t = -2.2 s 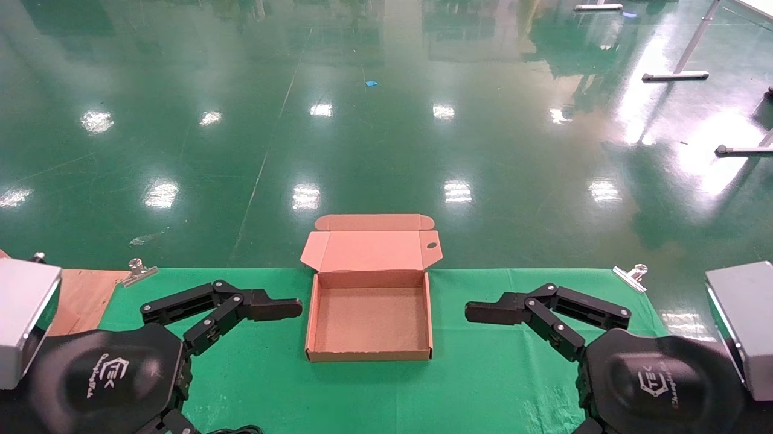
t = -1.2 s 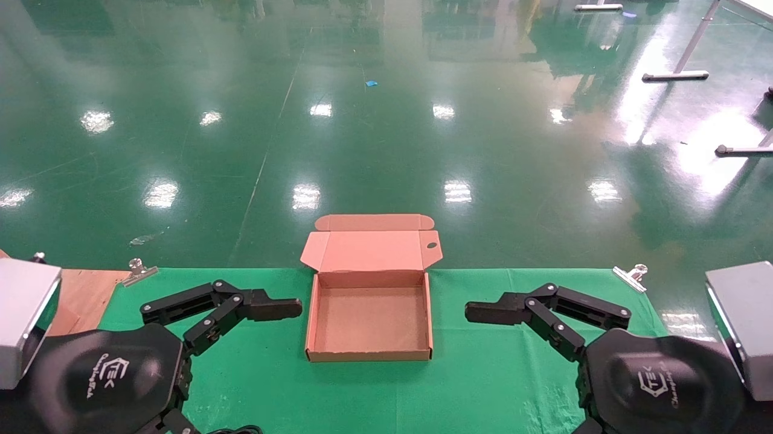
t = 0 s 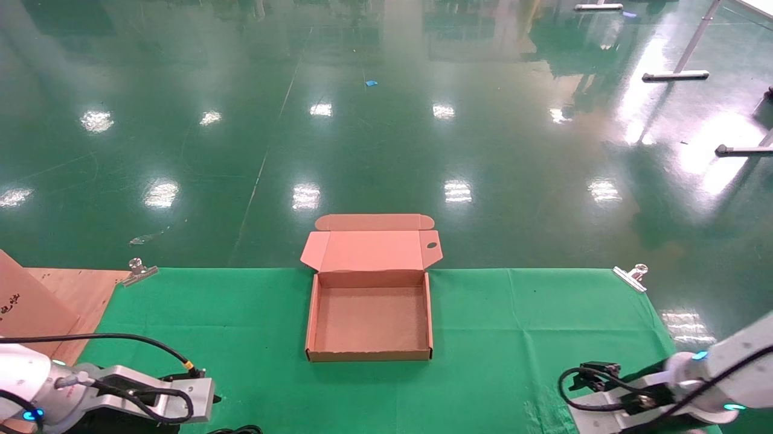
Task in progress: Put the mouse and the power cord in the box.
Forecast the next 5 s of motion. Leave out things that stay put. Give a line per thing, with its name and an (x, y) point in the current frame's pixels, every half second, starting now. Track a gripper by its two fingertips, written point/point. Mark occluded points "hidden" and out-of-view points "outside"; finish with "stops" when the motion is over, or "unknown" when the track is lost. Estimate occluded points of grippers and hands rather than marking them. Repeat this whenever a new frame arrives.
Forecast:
black bundled power cord: (230, 433) (230, 433) (230, 433) (230, 433) (230, 428) (233, 404) (250, 359) (311, 254) (339, 234) (367, 236) (371, 289)
black wired mouse: hidden hidden hidden hidden hidden hidden (592, 386) (441, 273) (433, 253) (452, 257) (488, 289)
robot's left gripper: outside/(219, 411) outside/(209, 415) outside/(205, 415) outside/(202, 428) outside outside/(206, 431) (227, 365)/(229, 354) (283, 264)/(285, 253) (303, 249)/(306, 239) (345, 251)/(346, 242) (356, 293)/(356, 284)
robot's right gripper: outside/(575, 409) outside/(565, 415) outside/(567, 417) outside/(569, 426) outside outside (535, 364)/(533, 360) (447, 264)/(446, 259) (429, 236)/(428, 231) (438, 239)/(437, 235) (458, 263)/(457, 259)

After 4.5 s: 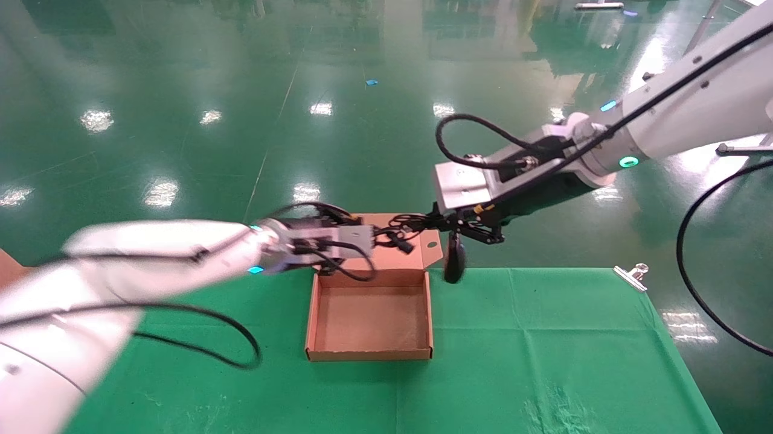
black bundled power cord: (367, 236) (371, 289) (368, 307) (364, 320) stops
black wired mouse: (452, 257) (488, 289) (464, 289) (439, 288) (410, 300) (404, 302) stops
robot's left gripper: (345, 251)/(346, 242) (356, 293)/(356, 284) (358, 296)/(359, 283) (337, 278)/(334, 250) (279, 274)/(272, 231) (274, 277)/(266, 231) (274, 277)/(266, 231) (280, 284)/(270, 239) (302, 310)/(288, 261) (319, 333)/(303, 277) (318, 366)/(306, 293)
robot's right gripper: (438, 239)/(437, 235) (458, 263)/(457, 259) (450, 264)/(449, 260) (412, 267)/(411, 263) (383, 280)/(382, 276) (380, 288)/(379, 285) (375, 298)/(373, 292) (378, 315)/(374, 295) (372, 361)/(376, 318) (375, 380)/(389, 322) (408, 395)/(422, 321)

